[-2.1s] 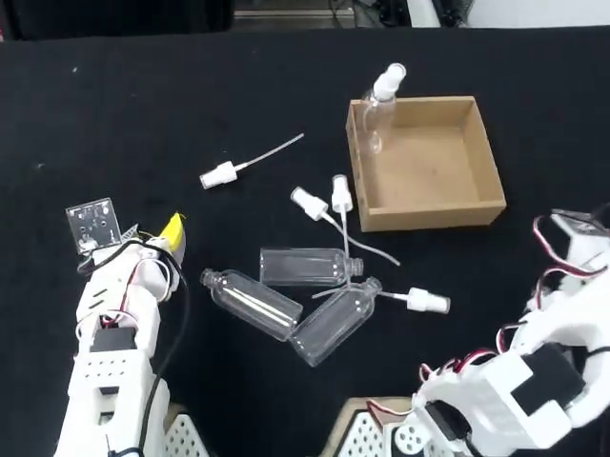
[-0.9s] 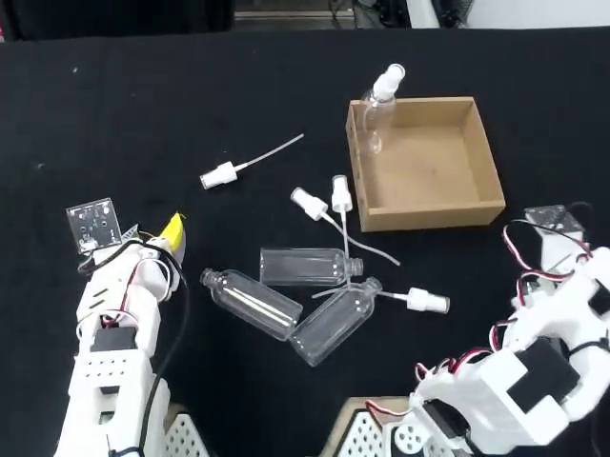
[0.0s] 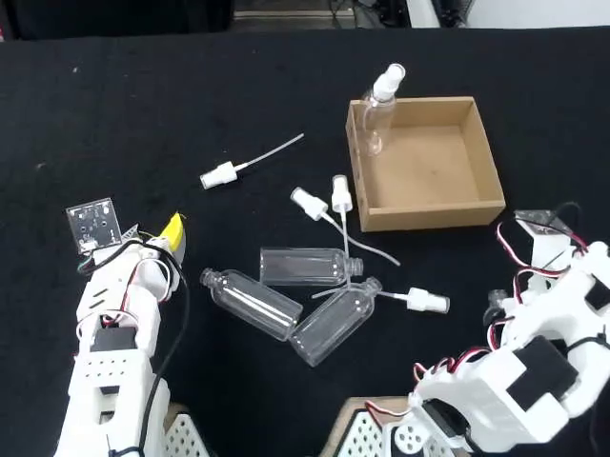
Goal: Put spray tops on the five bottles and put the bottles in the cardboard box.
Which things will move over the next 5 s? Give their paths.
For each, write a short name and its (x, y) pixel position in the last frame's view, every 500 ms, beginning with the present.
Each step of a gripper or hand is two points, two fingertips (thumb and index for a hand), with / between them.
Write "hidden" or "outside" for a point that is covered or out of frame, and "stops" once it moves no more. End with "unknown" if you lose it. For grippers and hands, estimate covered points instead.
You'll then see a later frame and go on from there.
clear plastic bottle: (522, 318) (498, 251) (405, 197) (382, 202) (381, 207) (380, 208) stops
white spray top with tube: (240, 166) (240, 166) (240, 166) (240, 166) (240, 166) (238, 186) (236, 202) (194, 196) (124, 182) hidden (125, 228)
left gripper: (173, 217)/(178, 213) (173, 217)/(178, 213) (165, 209)/(181, 204) (173, 203)/(206, 189) (207, 189)/(243, 157) (217, 187)/(247, 155) (214, 192)/(229, 176) (173, 182)/(181, 175) (107, 158)/(117, 151) (119, 187)/(134, 184) (117, 219)/(164, 218)
right gripper: (504, 306)/(527, 331) (484, 240)/(518, 253) (387, 189)/(427, 188) (362, 194)/(404, 191) (359, 199)/(403, 196) (358, 200)/(402, 197) stops

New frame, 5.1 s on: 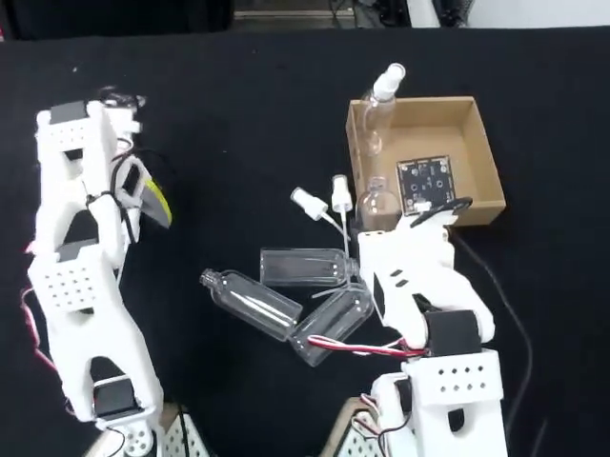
clear plastic bottle: (379, 212) (379, 212) (379, 212) (377, 211) (366, 205) (345, 195) (324, 184) (311, 180) stops
white spray top with tube: (125, 228) hidden hidden hidden (200, 159) (223, 133) (246, 107) (260, 90) (260, 88) (264, 85) (268, 83)
left gripper: (114, 225)/(170, 225) (117, 227)/(148, 227) (124, 218)/(140, 218) (157, 173)/(174, 172) (201, 118)/(223, 116) (218, 91)/(243, 88) (234, 64)/(264, 61) (241, 48)/(276, 43) (234, 48)/(274, 42) (237, 47)/(278, 42) (239, 47)/(281, 42)
right gripper: (357, 204)/(401, 201) (357, 204)/(401, 201) (357, 204)/(401, 201) (355, 203)/(399, 199) (343, 199)/(387, 192) (321, 190)/(367, 178) (298, 181)/(346, 165) (285, 179)/(333, 160) (284, 186)/(333, 167) stops

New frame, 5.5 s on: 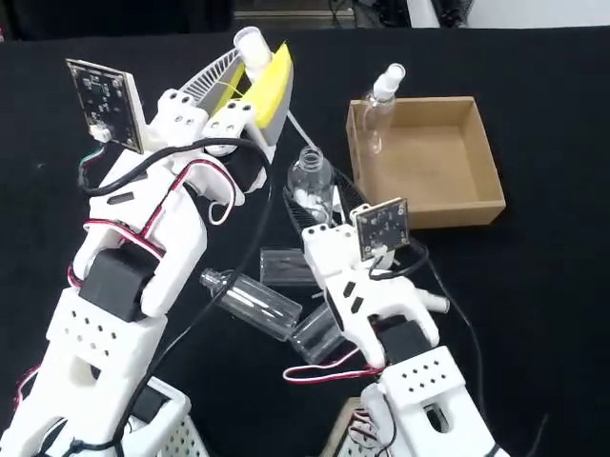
clear plastic bottle: (311, 185) (311, 185) (311, 185) (311, 185) (324, 184) (388, 181) (452, 179) (574, 229) (591, 212) (580, 226) (587, 240)
white spray top with tube: (273, 80) (281, 87) (291, 97) (309, 122) (324, 152) (393, 148) (462, 144) (593, 208) (608, 191) (601, 205) hidden
left gripper: (241, 47)/(285, 42) (254, 51)/(298, 51) (271, 60)/(313, 64) (299, 80)/(339, 88) (292, 79)/(356, 98) (239, 72)/(311, 90) (185, 65)/(266, 83) (104, 62)/(193, 70) (101, 61)/(192, 69) (105, 65)/(194, 72) (114, 61)/(201, 69)
right gripper: (284, 186)/(333, 167) (284, 186)/(333, 167) (284, 186)/(333, 167) (284, 186)/(333, 167) (297, 183)/(346, 167) (362, 173)/(412, 168) (427, 162)/(479, 169) (559, 205)/(598, 235) (583, 187)/(608, 218) (573, 203)/(605, 233) (580, 214)/(608, 247)

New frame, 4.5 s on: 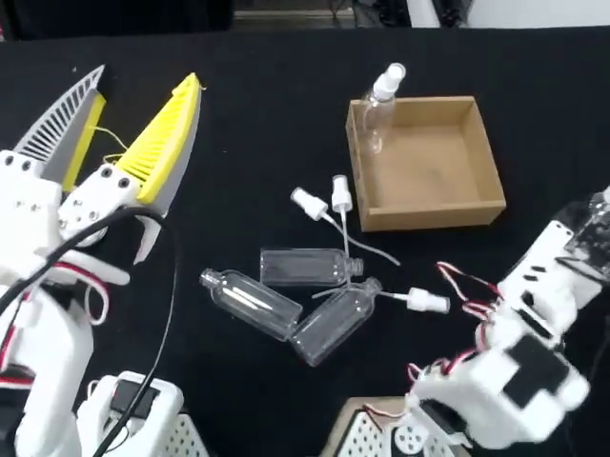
clear plastic bottle: (580, 226) (587, 240) (592, 249) (595, 254) (595, 254) (595, 254) (595, 254) hidden hidden hidden hidden
left gripper: (105, 65)/(194, 72) (114, 61)/(201, 69) stops
right gripper: (573, 203)/(605, 233) (580, 214)/(608, 247) (583, 226)/(608, 258) (584, 231)/(608, 272) (578, 227)/(608, 276) (570, 224)/(608, 277) (575, 227)/(608, 277) (573, 225)/(608, 271) (577, 223)/(608, 267) stops

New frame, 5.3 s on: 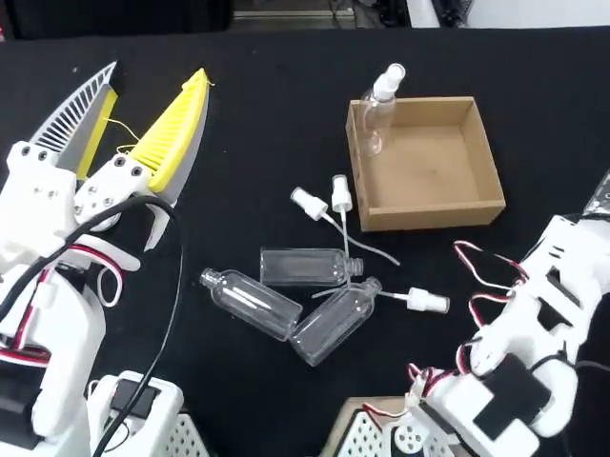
clear plastic bottle: hidden hidden hidden hidden hidden hidden hidden (583, 227) (554, 184) (502, 143) (454, 113)
white spray top with tube: hidden hidden hidden hidden hidden hidden hidden (600, 205) (570, 156) (516, 115) (467, 87)
left gripper: (117, 61)/(203, 68) (117, 61)/(203, 68) (117, 61)/(203, 68) (117, 61)/(203, 68) (117, 61)/(203, 68) (117, 61)/(203, 68) (117, 61)/(203, 68) (117, 61)/(203, 68) (117, 61)/(203, 68) (72, 54)/(160, 52) (25, 46)/(113, 35)
right gripper: (582, 222)/(608, 267) (584, 219)/(608, 265) (586, 215)/(608, 263) (588, 212)/(608, 258) (582, 220)/(608, 257) (585, 213)/(608, 248) (588, 209)/(608, 243) (579, 200)/(608, 232) (541, 159)/(578, 183) (485, 119)/(525, 137) (436, 90)/(477, 102)

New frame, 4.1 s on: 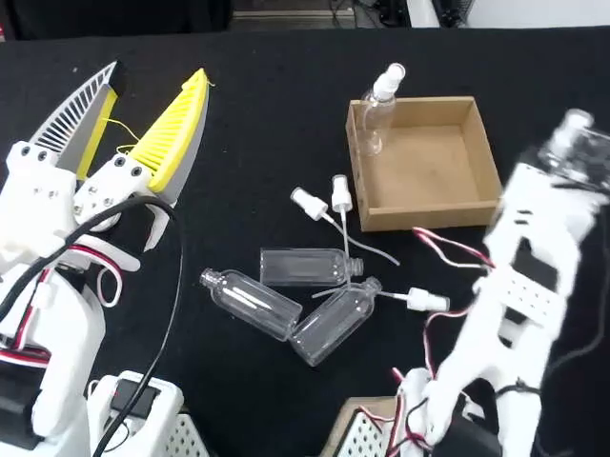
clear plastic bottle: (547, 173) (490, 135) (452, 113) (442, 116) (433, 118) stops
white spray top with tube: (562, 144) (504, 108) (464, 88) (453, 91) (443, 94) stops
left gripper: (117, 61)/(203, 68) (61, 52)/(149, 48) (23, 45)/(109, 34) (10, 42)/(90, 29) (0, 40)/(74, 25) stops
right gripper: (532, 149)/(571, 171) (473, 112)/(514, 128) (434, 91)/(475, 103) (425, 93)/(465, 105) (418, 95)/(458, 108) (416, 95)/(460, 108) (413, 94)/(461, 108) (412, 98)/(463, 111) (411, 107)/(463, 119) (411, 116)/(464, 126) (429, 124)/(471, 136)
human hand on the right: outside outside outside outside (476, 453)/(464, 436) (471, 454)/(460, 443) (466, 455)/(455, 449) (463, 455)/(453, 453) outside outside outside

